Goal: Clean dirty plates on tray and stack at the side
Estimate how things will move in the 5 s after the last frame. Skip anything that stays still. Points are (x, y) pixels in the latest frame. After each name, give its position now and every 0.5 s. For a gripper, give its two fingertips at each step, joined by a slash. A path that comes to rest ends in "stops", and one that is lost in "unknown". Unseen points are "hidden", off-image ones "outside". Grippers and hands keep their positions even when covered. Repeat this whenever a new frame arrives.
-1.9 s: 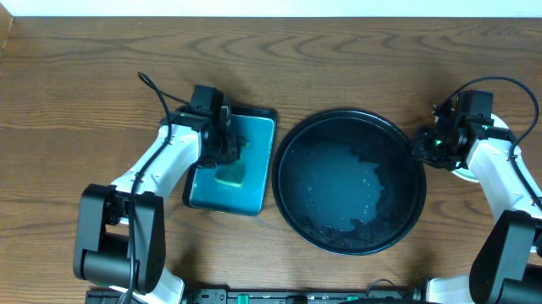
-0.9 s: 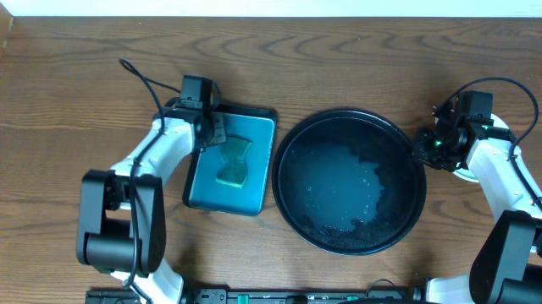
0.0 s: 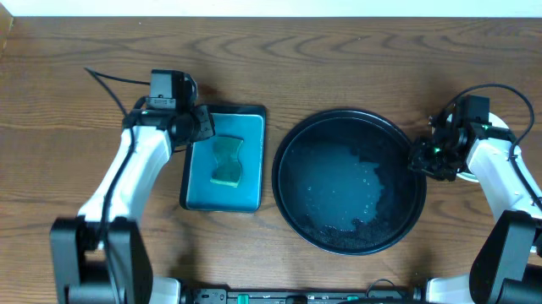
round black tray: (349, 182) (349, 182) (349, 182) (349, 182) (349, 182) (349, 182) (348, 181) (338, 174) (333, 171) stops
robot's left gripper: (203, 126)/(207, 126) (228, 151)/(234, 150) (224, 156)/(230, 155) (224, 156)/(230, 155) (224, 156)/(230, 155) (224, 157)/(229, 157) (224, 158)/(229, 157) (224, 158)/(229, 157) (224, 158)/(229, 157) (219, 161)/(228, 160) (184, 162)/(215, 157)
robot's right gripper: (404, 161)/(416, 167) (405, 179)/(419, 185) (399, 194)/(414, 201) (389, 180)/(401, 187) (395, 190)/(410, 198) (408, 205)/(426, 215) (395, 212)/(411, 223) (387, 196)/(400, 207) (386, 190)/(399, 202) (405, 165)/(424, 174) (400, 144)/(440, 151)

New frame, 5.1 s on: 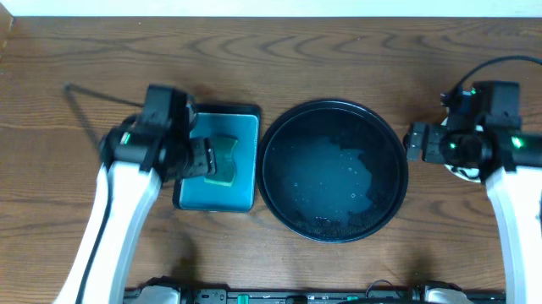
robot's left gripper: (179, 165)/(211, 160) (161, 191)/(201, 187) (160, 193)/(200, 189) (160, 193)/(200, 189) (160, 193)/(201, 189) (160, 194)/(201, 189) (160, 193)/(201, 189) (160, 193)/(201, 189) (160, 194)/(201, 189) (152, 199)/(193, 197) (155, 175)/(194, 174)
robot's right gripper: (405, 141)/(449, 148) (422, 166)/(474, 172) (420, 188)/(472, 194) (421, 186)/(474, 191) (427, 161)/(483, 163) (408, 165)/(460, 163) (396, 174)/(444, 171) stops

